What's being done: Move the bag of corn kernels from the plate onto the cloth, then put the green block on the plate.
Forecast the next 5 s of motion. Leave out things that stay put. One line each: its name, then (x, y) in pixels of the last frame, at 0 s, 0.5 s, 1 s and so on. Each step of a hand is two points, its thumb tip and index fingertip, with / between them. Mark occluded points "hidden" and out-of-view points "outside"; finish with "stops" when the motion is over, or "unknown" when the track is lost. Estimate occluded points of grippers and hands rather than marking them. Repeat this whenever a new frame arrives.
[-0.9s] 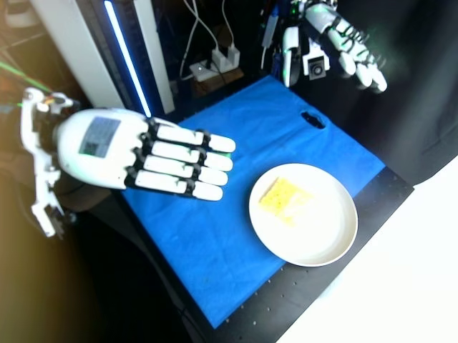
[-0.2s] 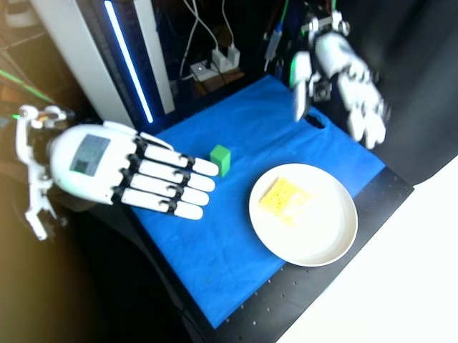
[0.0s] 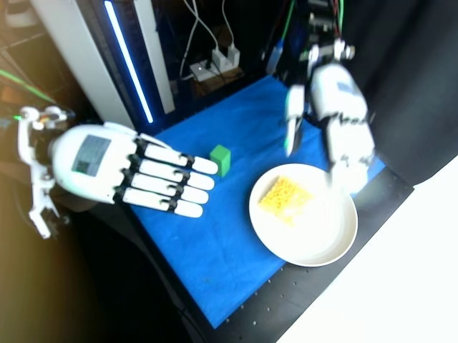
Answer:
bag of yellow corn kernels: (286, 201) (286, 201) (282, 187) (286, 132) (255, 113) (252, 134) stops
green block: (220, 160) (220, 160) (220, 160) (220, 160) (220, 160) (220, 160) (220, 158) (216, 150) (209, 144) hidden (208, 146)
white round plate: (303, 214) (303, 214) (294, 209) stops
left white robot hand: (170, 149)/(215, 169) (172, 149)/(218, 169) (173, 152)/(218, 170) (172, 152)/(218, 171) (174, 146)/(220, 165) (174, 139)/(222, 155) (183, 137)/(229, 150) (194, 140)/(230, 151) (197, 141)/(223, 150) (204, 134)/(235, 136) (203, 131)/(230, 122)
right white robot hand: (288, 154)/(338, 190) (270, 180)/(311, 222) (271, 179)/(291, 199) (279, 120)/(302, 132) (247, 102)/(260, 119) (236, 88)/(292, 119) (259, 82)/(325, 99) (270, 81)/(345, 98) (278, 81)/(358, 98) (280, 83)/(359, 98) (283, 79)/(361, 94)

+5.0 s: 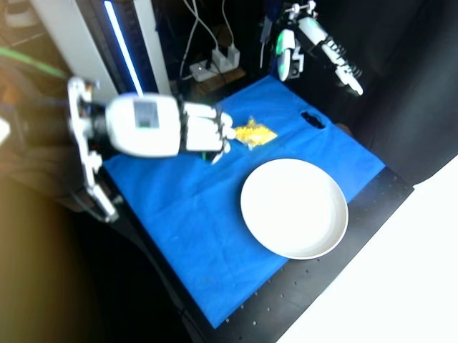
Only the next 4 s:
left white robot hand: (203, 131)/(230, 122) (202, 134)/(227, 127) (202, 137)/(223, 131) (203, 139)/(222, 133) (229, 126)/(257, 121) (275, 146)/(304, 141) (298, 166)/(325, 164) (297, 172)/(325, 173) (297, 176)/(324, 179)
right white robot hand: (283, 79)/(361, 94) (286, 77)/(363, 89) (289, 74)/(365, 85) (291, 73)/(366, 83) (290, 74)/(365, 84) (289, 77)/(362, 89) (287, 79)/(360, 92) stops

